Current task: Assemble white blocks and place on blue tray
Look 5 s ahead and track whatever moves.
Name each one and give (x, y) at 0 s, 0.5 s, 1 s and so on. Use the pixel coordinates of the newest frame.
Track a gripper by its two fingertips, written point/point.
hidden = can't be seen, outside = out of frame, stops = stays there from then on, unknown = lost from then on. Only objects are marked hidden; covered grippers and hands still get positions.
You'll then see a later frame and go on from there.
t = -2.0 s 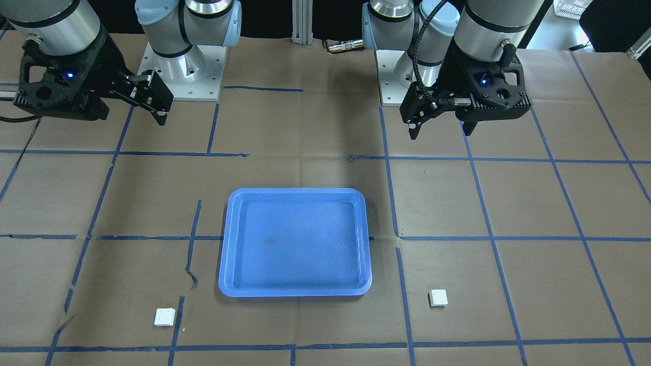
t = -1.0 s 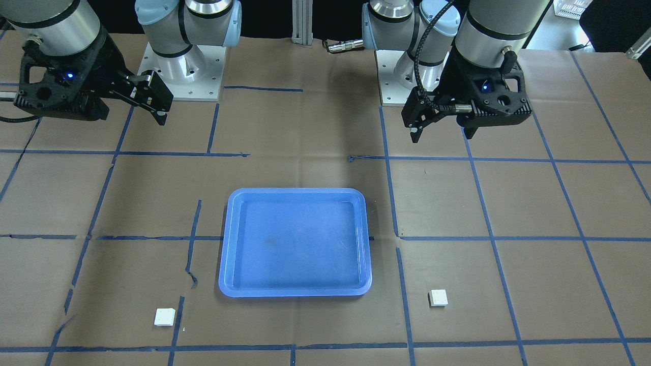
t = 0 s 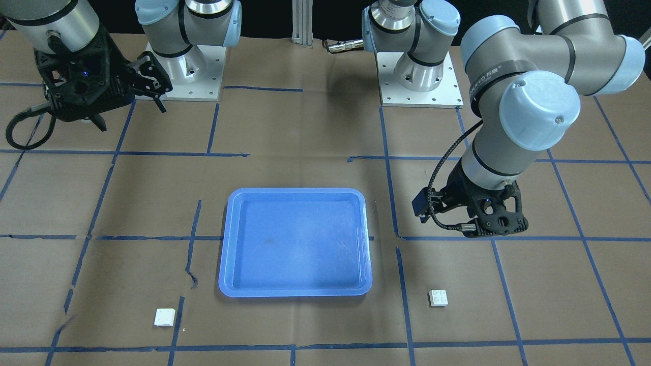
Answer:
white block: (438, 298) (438, 298) (438, 298) (438, 298) hidden hidden hidden hidden (319, 253) (311, 243) (310, 237)
robot's left gripper: (468, 213)/(424, 218) (468, 253)/(427, 255) (458, 270)/(420, 271) (457, 286)/(420, 288) (452, 291)/(421, 293) (444, 294)/(430, 295) (440, 292)/(425, 289) (381, 283)/(370, 271) (319, 256)/(315, 243) (304, 243)/(303, 230) (316, 243)/(315, 230)
robot's right gripper: (162, 112)/(108, 128) (139, 131)/(95, 167) (89, 157)/(60, 205) (75, 234)/(48, 290) (112, 265)/(100, 320) (138, 264)/(130, 311) (158, 281)/(147, 324) (164, 289)/(156, 330) (169, 291)/(162, 331) (175, 300)/(170, 325) (174, 302)/(170, 327)

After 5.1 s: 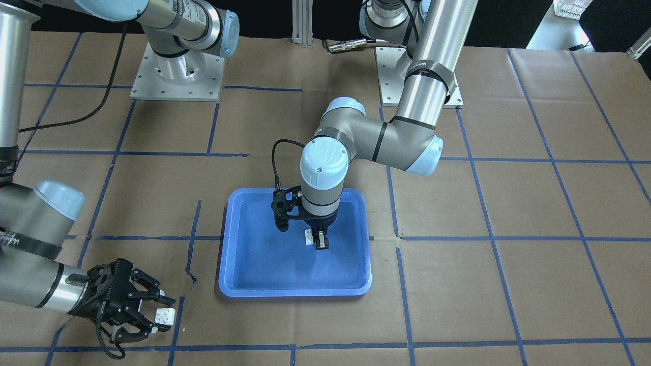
white block: (165, 317) (165, 317) (165, 317) (162, 318) (158, 318) (172, 307) (208, 287) (259, 263) (278, 247) (289, 234) (290, 234)
robot's left gripper: (317, 243)/(315, 230) (316, 245)/(315, 232) (313, 243)/(311, 231) (313, 244)/(311, 229) (314, 254)/(310, 220) (331, 255)/(321, 217) (382, 235)/(355, 200) (426, 209)/(379, 191) (443, 178)/(393, 180) (462, 143)/(412, 150) (461, 138)/(412, 143)
robot's right gripper: (174, 303)/(169, 328) (174, 305)/(169, 330) (174, 308)/(170, 328) (172, 312)/(168, 328) (168, 311)/(164, 328) (175, 303)/(170, 320) (216, 282)/(213, 298) (268, 258)/(267, 272) (285, 236)/(284, 249) (295, 227)/(295, 240) (296, 225)/(296, 238)

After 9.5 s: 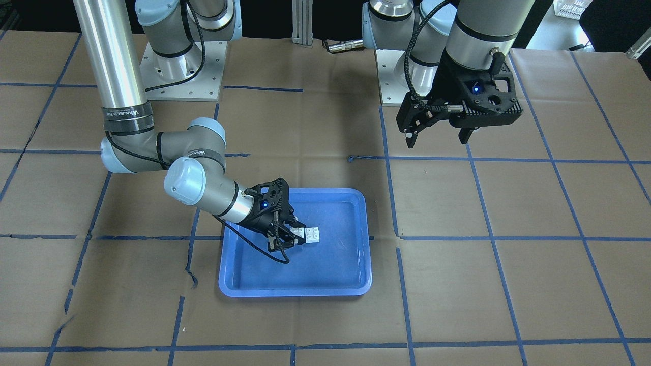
robot's right gripper: (303, 229)/(303, 241) (304, 228)/(304, 241) (304, 228)/(304, 241) (304, 228)/(304, 241) (305, 227)/(305, 240) (306, 227)/(306, 239) (306, 227)/(306, 240) (306, 228)/(307, 240) (306, 227)/(306, 240) (307, 220)/(308, 244) (300, 222)/(295, 257)

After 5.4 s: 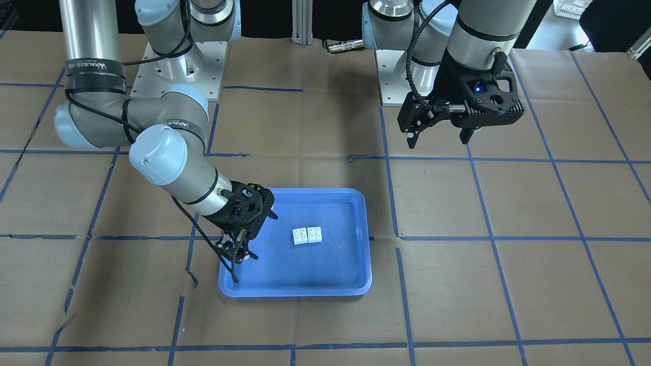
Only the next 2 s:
robot's right gripper: (274, 220)/(256, 256) (231, 214)/(194, 241) (199, 192)/(153, 202) (190, 167)/(143, 166) (169, 131)/(117, 126)

